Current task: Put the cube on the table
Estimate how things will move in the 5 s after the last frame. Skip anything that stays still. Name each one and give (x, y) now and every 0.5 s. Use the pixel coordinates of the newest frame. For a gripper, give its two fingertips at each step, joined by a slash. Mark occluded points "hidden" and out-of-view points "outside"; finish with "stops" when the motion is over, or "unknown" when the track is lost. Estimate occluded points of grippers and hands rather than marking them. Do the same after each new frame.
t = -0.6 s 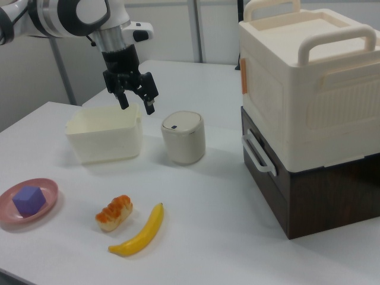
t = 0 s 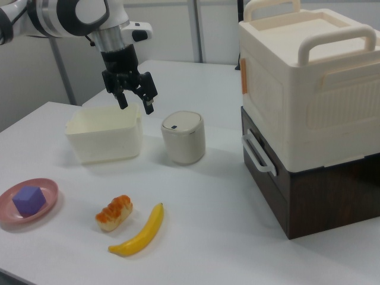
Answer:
purple cube: (29, 201) (29, 201) (29, 201) (29, 201) (29, 201) (35, 196) (53, 183) (76, 172) (139, 179) (167, 181) (169, 179)
gripper: (150, 112)/(126, 108) (135, 110)/(111, 107) (87, 125)/(61, 125) (51, 161)/(22, 164) (38, 183)/(9, 187) (37, 196)/(11, 198) (34, 190)/(19, 191) (86, 170)/(71, 170) (148, 162)/(125, 161) (154, 145)/(129, 142) (145, 123)/(122, 118)

